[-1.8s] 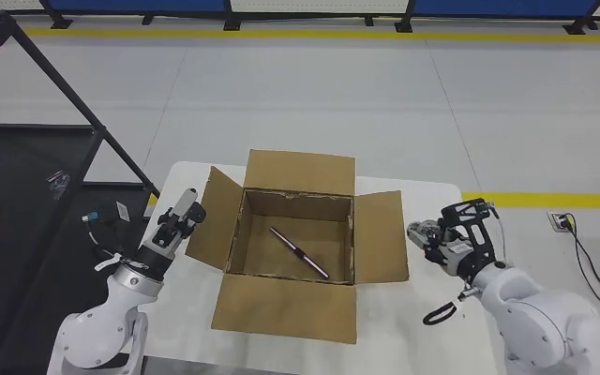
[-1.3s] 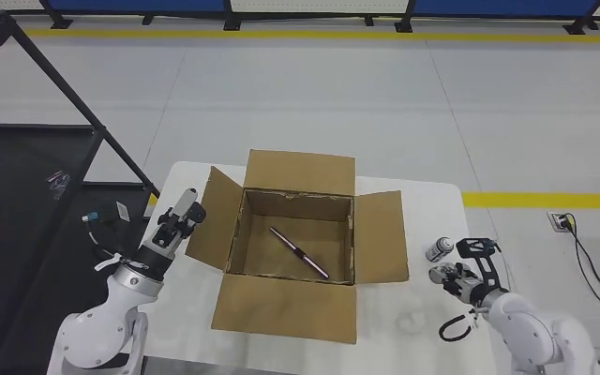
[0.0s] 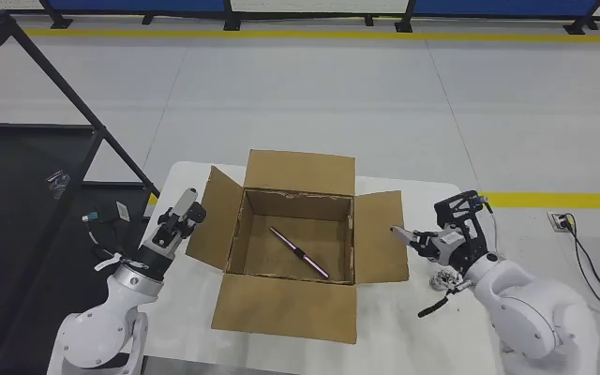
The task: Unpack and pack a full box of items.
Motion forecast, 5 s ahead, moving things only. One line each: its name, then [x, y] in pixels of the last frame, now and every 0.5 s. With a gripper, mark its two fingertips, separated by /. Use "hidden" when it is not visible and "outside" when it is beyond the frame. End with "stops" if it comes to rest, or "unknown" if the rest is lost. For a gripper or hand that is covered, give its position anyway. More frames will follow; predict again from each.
metal rod with black band: [299, 252] [299, 252] [299, 252] [299, 252] [299, 252] [299, 252] [295, 247] [280, 232] [286, 216] [317, 215] [356, 201]
robot's left gripper: [195, 206]/[192, 191] [171, 214]/[162, 199] stops
robot's right gripper: [390, 231]/[442, 209] [275, 254]/[310, 209] [271, 260]/[303, 223] [285, 258]/[308, 235] [293, 254]/[302, 244] [296, 258]/[304, 249] [293, 247]/[294, 246] [278, 236]/[279, 235] [283, 220]/[284, 218] [316, 220]/[318, 219] [328, 211]/[329, 210]

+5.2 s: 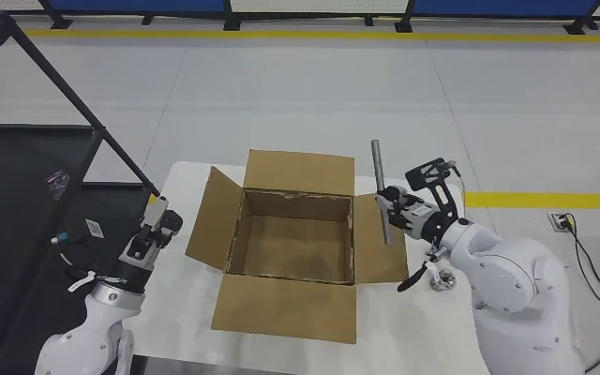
metal rod with black band: [382, 192] [475, 238] [471, 262] [461, 268] stops
robot's left gripper: [171, 214]/[161, 199] [171, 214]/[161, 199] [171, 214]/[161, 199] [171, 214]/[161, 199] [171, 214]/[161, 199] [171, 214]/[161, 199] [171, 214]/[161, 199] [171, 214]/[161, 199] [171, 214]/[161, 200] [143, 220]/[128, 204] [143, 221]/[127, 205]
robot's right gripper: [377, 197]/[378, 196] [471, 238]/[472, 239] [469, 262]/[470, 262] [459, 268]/[460, 269] [454, 268]/[456, 269] [461, 266]/[462, 267] [453, 264]/[469, 269] [457, 250]/[479, 256] [451, 205]/[476, 215] [387, 228]/[412, 225] [365, 227]/[392, 227]

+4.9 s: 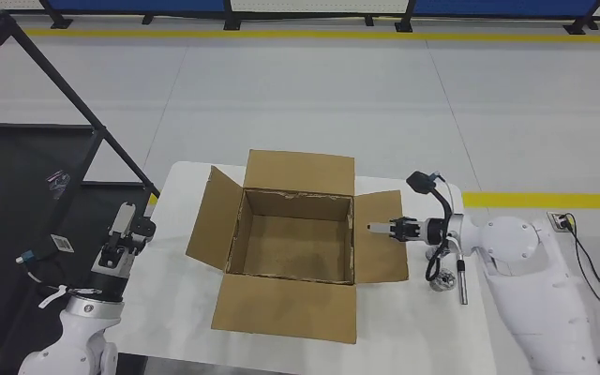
metal rod with black band: [461, 266] [461, 266] [461, 266] [461, 266] [461, 266] [461, 266] [461, 266] [461, 266] [461, 266] [462, 264] [452, 256]
robot's right gripper: [368, 227]/[395, 227] [356, 228]/[384, 228] [364, 220]/[393, 220] [436, 227]/[478, 232] [453, 242]/[506, 246] [457, 256]/[512, 261] [459, 264]/[487, 266] [453, 263]/[477, 266] [452, 264]/[472, 267] [450, 265]/[467, 267] [464, 253]/[465, 253]

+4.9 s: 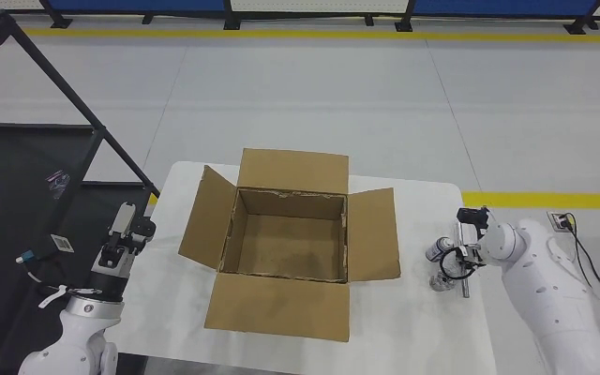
metal rod with black band: [463, 259] [410, 244] [356, 230] [303, 216] [297, 222] [294, 231] [293, 246] [295, 251] stops
robot's left gripper: [142, 221]/[127, 205] [143, 221]/[127, 205] [142, 221]/[127, 205] [133, 224]/[116, 209] stops
robot's right gripper: [461, 259]/[462, 259] [465, 208]/[466, 208] [380, 190]/[381, 190] [301, 214]/[302, 213] [296, 217]/[297, 216] [285, 226]/[286, 225] [291, 248]/[292, 247] [295, 252]/[296, 252] [289, 254]/[304, 243] [270, 242]/[290, 225] [246, 231]/[275, 202]

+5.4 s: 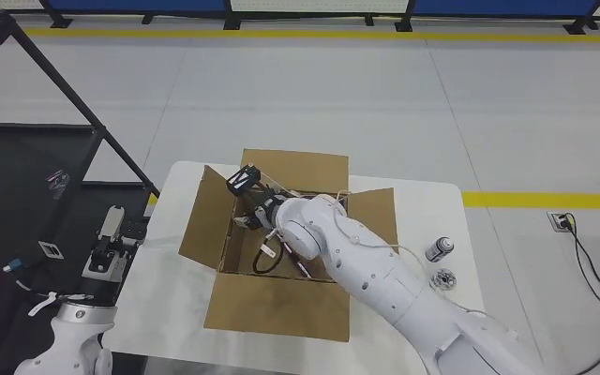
round metal part: [442, 280] hidden hidden hidden [442, 280] [443, 279] [443, 265] [433, 214] [345, 211] [302, 228] [302, 232]
robot's right gripper: [234, 223]/[275, 189] [253, 227]/[302, 192] [266, 222]/[316, 187] [406, 223]/[469, 221] [428, 272]/[483, 274] [420, 280]/[468, 282] [440, 268]/[459, 269] [435, 215]/[458, 211] [320, 215]/[337, 203] [289, 231]/[304, 221] [293, 235]/[308, 226]

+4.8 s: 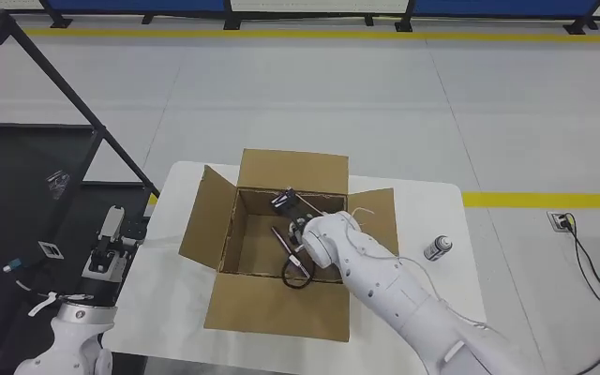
small spray can: [437, 248] [437, 248] [437, 248] hidden [437, 248] [437, 248] [414, 249] [376, 249] [338, 249] [321, 250] [319, 250]
robot's right gripper: [292, 234]/[306, 224] [286, 241]/[314, 222] [270, 237]/[309, 208] [298, 230]/[347, 197] [426, 219]/[484, 226] [418, 242]/[464, 247] [437, 223]/[450, 224] [346, 192]/[360, 186] [311, 239]/[321, 231] [311, 247]/[321, 239] [300, 255]/[329, 231]

